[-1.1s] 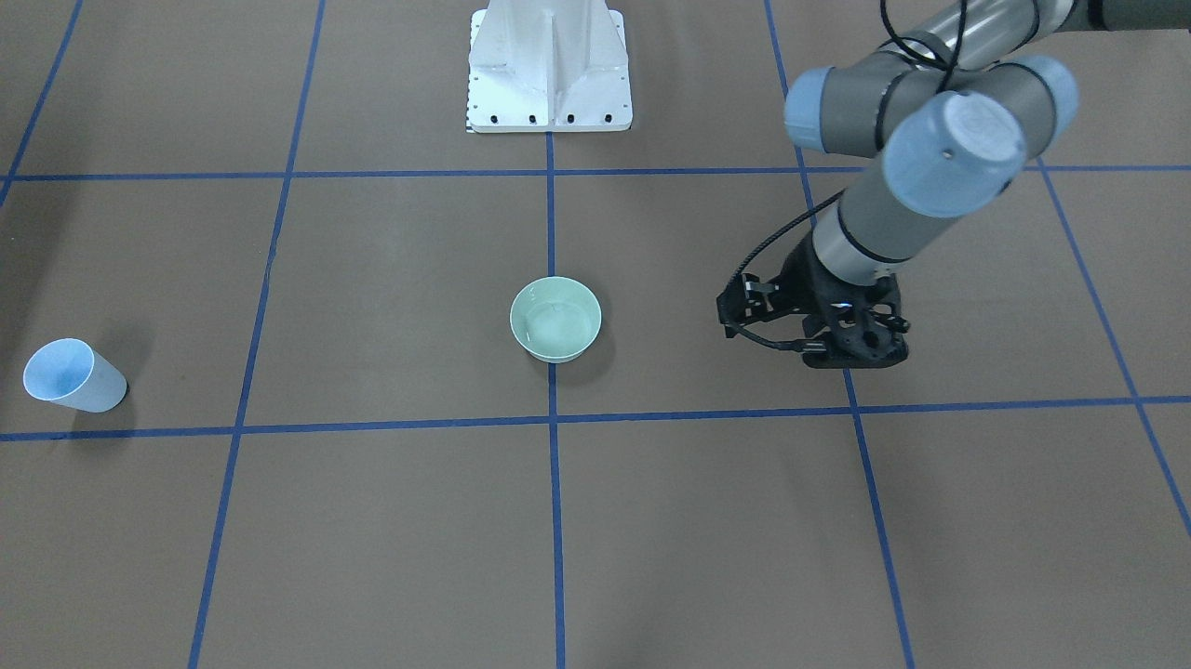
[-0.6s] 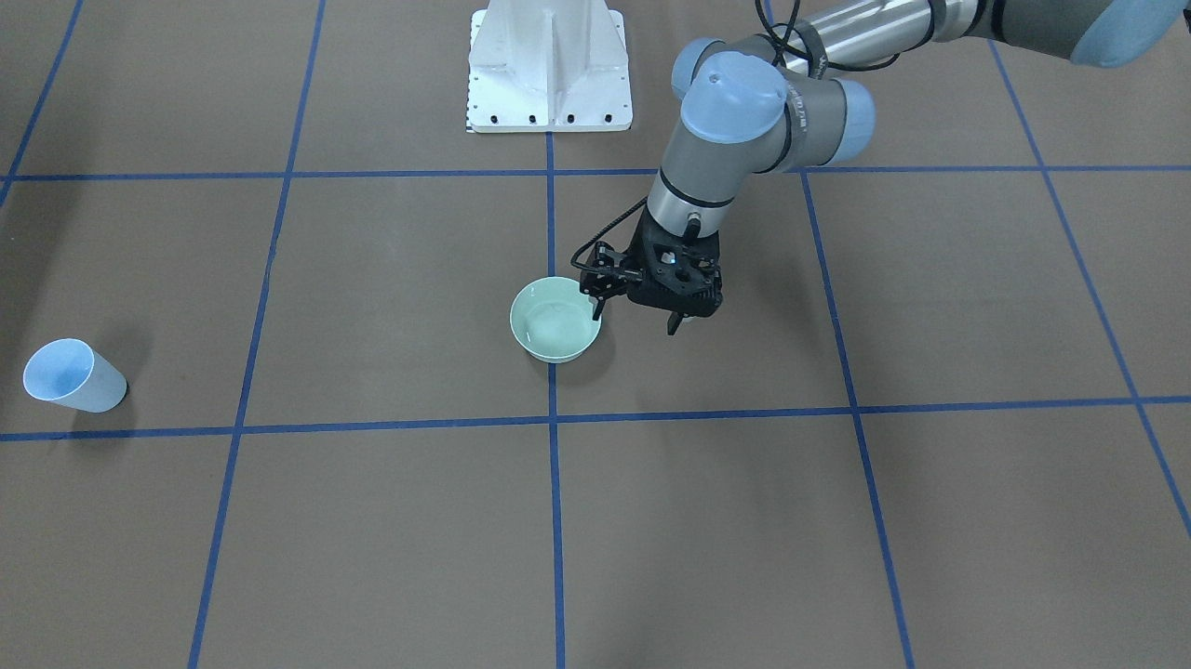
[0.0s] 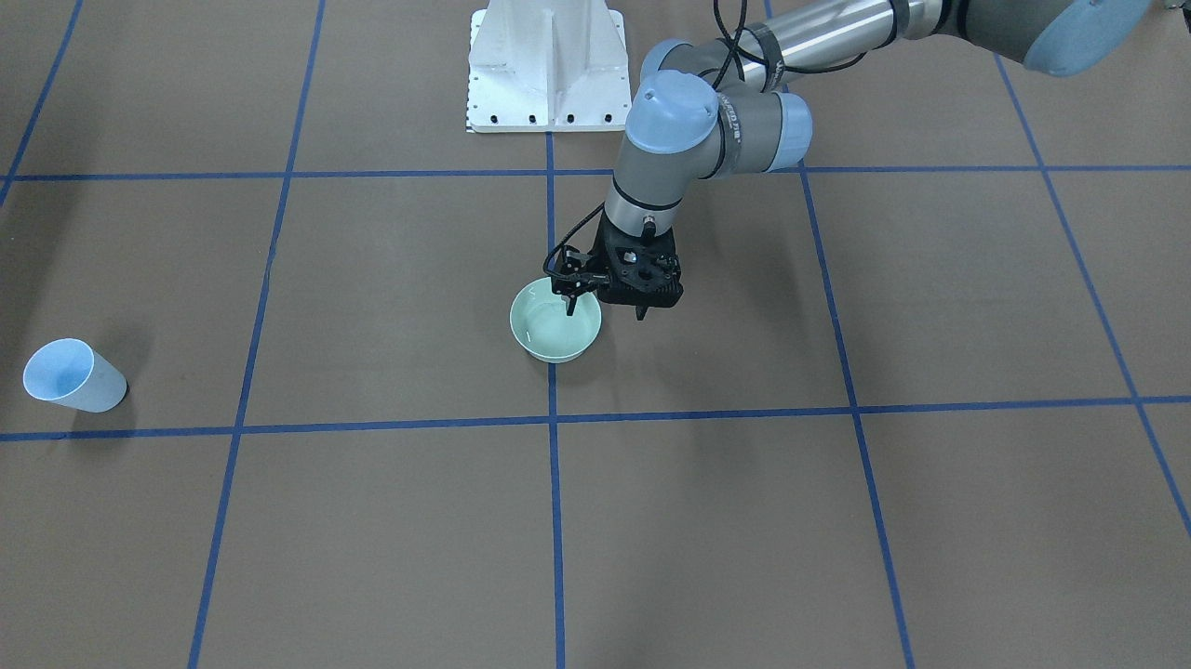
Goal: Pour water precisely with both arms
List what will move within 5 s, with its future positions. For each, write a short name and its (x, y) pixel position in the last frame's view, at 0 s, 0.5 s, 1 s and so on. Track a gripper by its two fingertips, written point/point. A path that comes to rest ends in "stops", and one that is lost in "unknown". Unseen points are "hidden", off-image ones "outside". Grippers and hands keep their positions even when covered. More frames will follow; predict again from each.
pale green bowl: (556, 320) (556, 320) (554, 316) (550, 312) (590, 305) (657, 297) (727, 291) (831, 303) (927, 316) (945, 332) (946, 333)
robot's left gripper: (636, 317)/(573, 311) (637, 316)/(579, 317) (611, 310)/(580, 310) (594, 308)/(591, 308) (607, 312)/(605, 312) (691, 305)/(689, 304) (812, 300)/(809, 300) (911, 311)/(908, 310) (971, 332)/(969, 331) (987, 350)/(981, 347) (1025, 357)/(973, 337)

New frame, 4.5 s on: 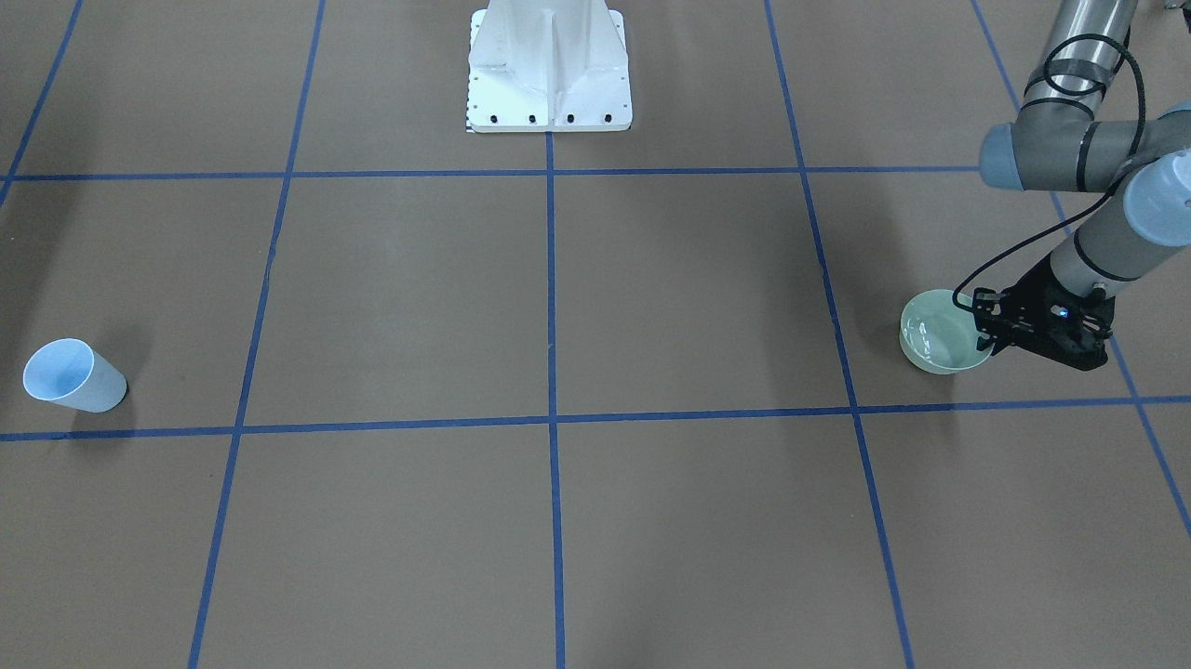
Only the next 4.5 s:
robot's left gripper: (987, 350)/(980, 347) (1026, 357)/(973, 337) (1172, 357)/(1095, 332) outside outside outside outside outside outside outside

